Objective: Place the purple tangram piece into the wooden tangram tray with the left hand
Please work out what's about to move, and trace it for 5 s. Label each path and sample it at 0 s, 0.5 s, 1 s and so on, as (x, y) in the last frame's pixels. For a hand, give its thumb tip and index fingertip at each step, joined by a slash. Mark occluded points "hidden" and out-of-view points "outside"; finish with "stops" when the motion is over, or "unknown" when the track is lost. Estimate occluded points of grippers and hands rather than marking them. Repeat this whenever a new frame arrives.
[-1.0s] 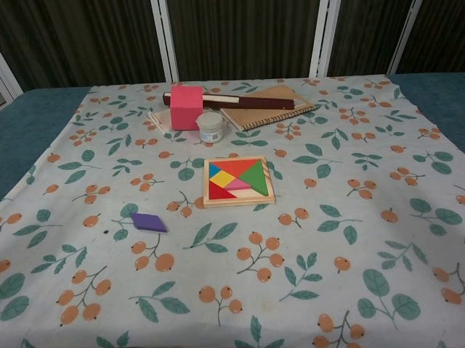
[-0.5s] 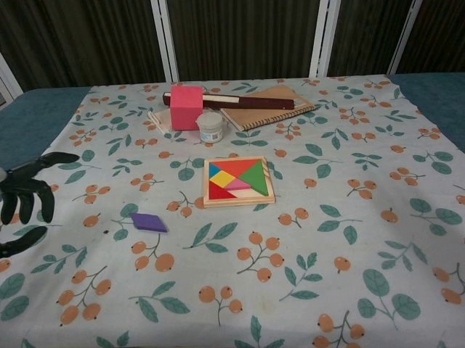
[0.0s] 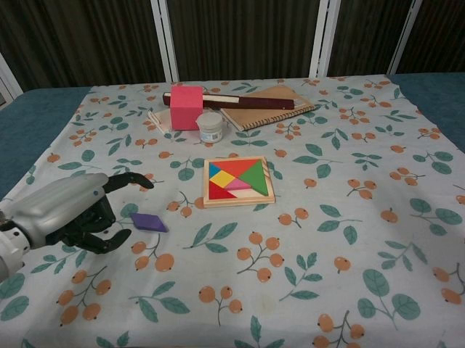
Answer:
purple parallelogram tangram piece: (149, 223) (149, 223) (149, 223) (153, 217) (169, 198) (203, 181) (239, 178) (253, 177) (256, 178) (257, 183) (249, 182)
left robot hand: (130, 231)/(153, 187) (136, 231)/(151, 204) (135, 231)/(146, 213) (139, 225)/(147, 211) (154, 206)/(160, 194) (189, 189)/(193, 179) (226, 185)/(229, 175) (240, 183)/(243, 173) (243, 182)/(247, 173) (244, 187)/(249, 177) (236, 185)/(241, 176)

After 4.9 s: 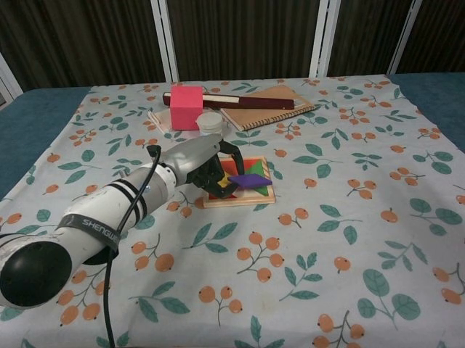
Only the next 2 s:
purple parallelogram tangram piece: (250, 181) (247, 184) (245, 189) (247, 190) (247, 192)

